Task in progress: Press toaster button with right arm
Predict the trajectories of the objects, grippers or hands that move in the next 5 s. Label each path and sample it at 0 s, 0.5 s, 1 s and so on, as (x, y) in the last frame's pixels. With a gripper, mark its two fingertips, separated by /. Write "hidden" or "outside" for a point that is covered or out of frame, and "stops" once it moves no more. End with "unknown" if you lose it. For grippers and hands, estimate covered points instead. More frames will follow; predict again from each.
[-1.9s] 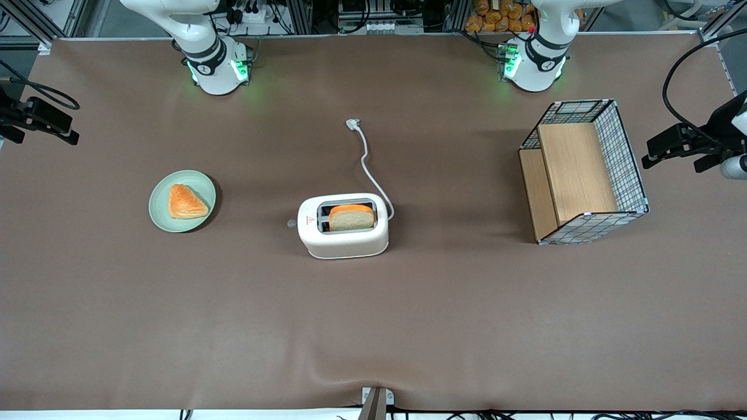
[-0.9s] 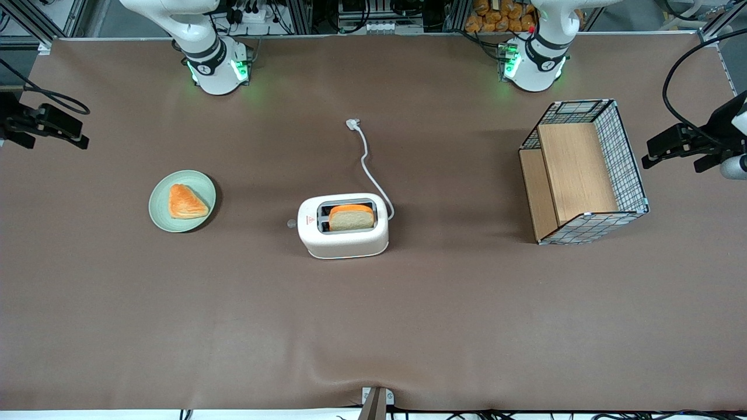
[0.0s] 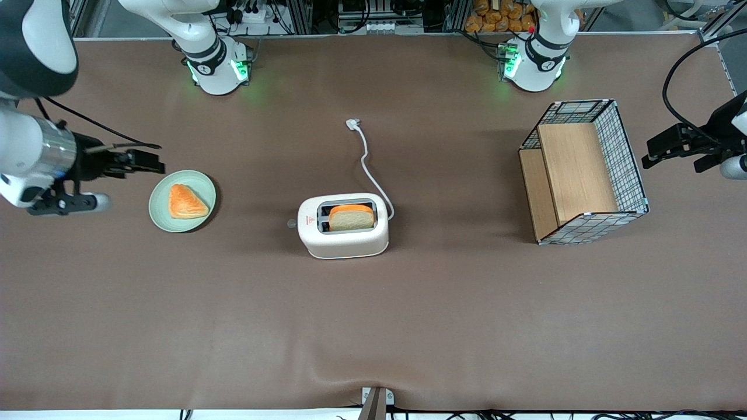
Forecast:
gripper: (125, 174)/(162, 169) (183, 184)/(195, 182) (232, 192)/(232, 192) (267, 205)/(267, 205) (278, 215)/(278, 215) (289, 215)/(290, 215) (289, 217)/(290, 217) (290, 220)/(291, 220) (291, 222)/(291, 222) stops

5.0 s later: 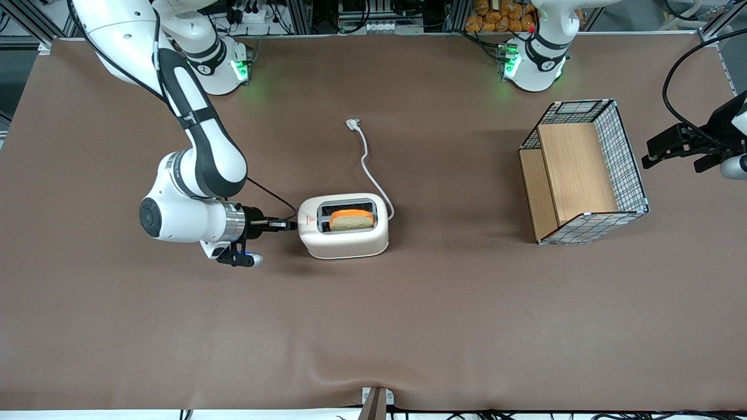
gripper: (294, 226)/(294, 226) (294, 226)/(294, 226) (296, 229)/(296, 229) (296, 230)/(297, 230) (297, 231)/(297, 231) (297, 231)/(297, 231) (297, 231)/(297, 231) (297, 230)/(297, 230) (294, 227)/(295, 227) (270, 229)/(289, 228) (218, 243)/(249, 237)

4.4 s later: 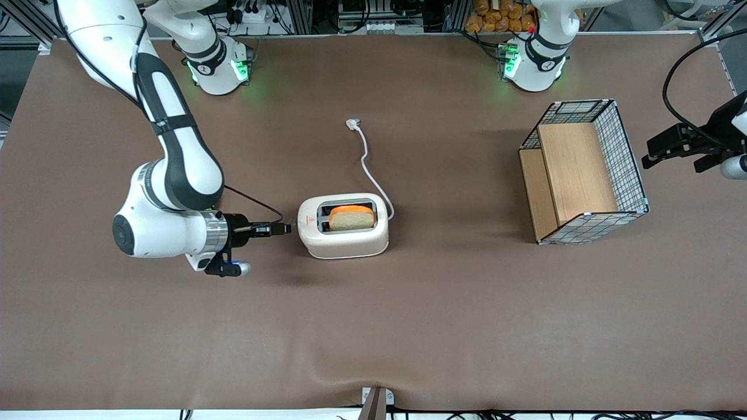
gripper: (275, 229)/(290, 228) (225, 242)/(256, 236) (170, 237)/(202, 231) (86, 198)/(128, 191) (48, 142)/(96, 140) (44, 133)/(94, 133) stops

